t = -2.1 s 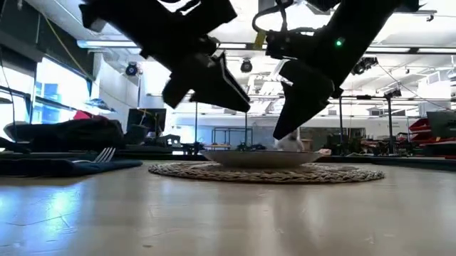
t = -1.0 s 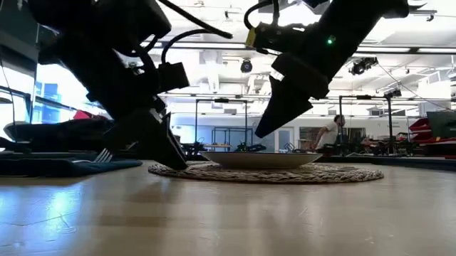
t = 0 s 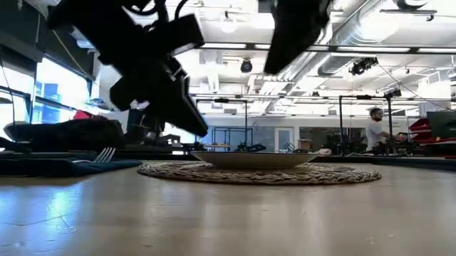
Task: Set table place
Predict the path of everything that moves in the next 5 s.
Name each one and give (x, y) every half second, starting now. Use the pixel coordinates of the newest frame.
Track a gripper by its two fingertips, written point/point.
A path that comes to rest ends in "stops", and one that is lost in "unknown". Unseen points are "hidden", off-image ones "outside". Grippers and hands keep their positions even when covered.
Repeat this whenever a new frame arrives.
purple cup: hidden hidden hidden hidden hidden hidden hidden hidden (375, 109) (348, 128) (351, 142)
left gripper: (202, 137)/(208, 130) (201, 139)/(209, 131) (200, 140)/(210, 132) (186, 154)/(199, 145) (163, 175)/(177, 167) (157, 178)/(173, 169) stops
right gripper: (273, 75)/(265, 71) outside outside outside outside outside outside outside (375, 89)/(373, 85) (342, 114)/(342, 111) (342, 129)/(342, 126)

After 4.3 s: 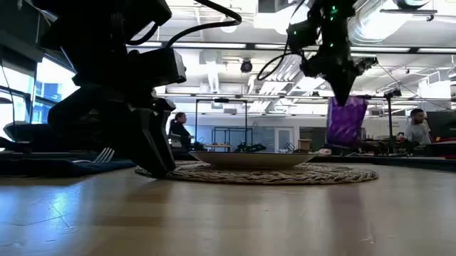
purple cup: (346, 122) (350, 139) stops
left gripper: (160, 178)/(175, 169) (160, 178)/(175, 169) (160, 178)/(175, 169) (160, 178)/(175, 169) (175, 161)/(187, 153) (120, 121)/(141, 122) outside outside (0, 90)/(14, 85) (51, 77)/(93, 92) outside
right gripper: (342, 107)/(341, 104) (343, 126)/(342, 122) (341, 129)/(343, 126) (331, 120)/(340, 119) (304, 72)/(303, 66) (306, 28)/(301, 22) outside outside (342, 24)/(335, 20) (311, 33)/(306, 30) (310, 31)/(306, 29)

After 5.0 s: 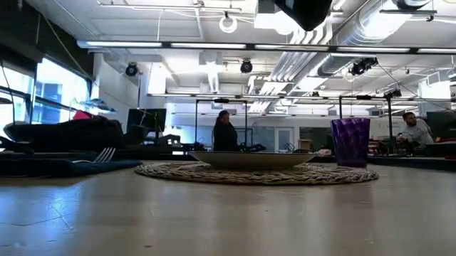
metal spoon: hidden hidden (57, 178) (84, 179) (112, 180) (139, 181) (139, 181) (130, 181) (135, 159) (153, 119) (275, 85)
left gripper: outside outside (32, 120)/(41, 117) (31, 129)/(50, 128) (30, 137)/(60, 140) (28, 146)/(70, 151) outside outside outside outside outside
right gripper: (310, 31)/(306, 29) (298, 33)/(294, 31) (297, 32)/(293, 30) (238, 62)/(246, 63) (179, 91)/(198, 95) (120, 121)/(151, 128) (96, 175)/(127, 167) (88, 196)/(105, 186) (111, 171)/(115, 164) (148, 128)/(147, 121) (266, 90)/(263, 86)

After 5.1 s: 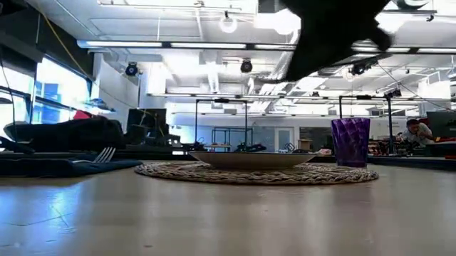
metal spoon: (299, 78) (376, 105) (403, 149) (421, 160) (426, 163) (430, 165) stops
right gripper: (289, 82)/(286, 79) (370, 105)/(366, 101) (395, 153)/(391, 150) (422, 162)/(418, 159) (427, 166)/(422, 164) (431, 171)/(427, 168) (439, 171)/(431, 168) (451, 165)/(435, 158) (433, 143)/(416, 137) (407, 117)/(391, 112) (382, 91)/(366, 87)

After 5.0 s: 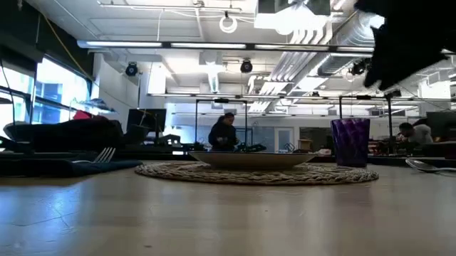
metal table knife: hidden hidden hidden hidden hidden (25, 189) (25, 189) (34, 190) (62, 192) (78, 191) (78, 191)
right gripper: (382, 91)/(366, 87) (294, 53)/(281, 36) (188, 48)/(166, 23) (63, 53)/(28, 24) (22, 102)/(14, 82) (4, 162)/(32, 154) (0, 191)/(19, 184) (6, 198)/(32, 188) (72, 183)/(84, 172) (92, 96)/(103, 95) (48, 91)/(77, 110)

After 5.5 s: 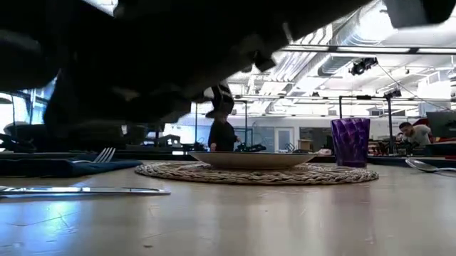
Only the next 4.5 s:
right gripper: (0, 85)/(48, 127) (0, 159)/(63, 159) (0, 208)/(86, 189) (34, 163)/(132, 166) (84, 185)/(141, 183) (75, 147)/(126, 169) (42, 174)/(101, 188) (44, 172)/(101, 188) (46, 176)/(100, 188) (51, 189)/(98, 188)

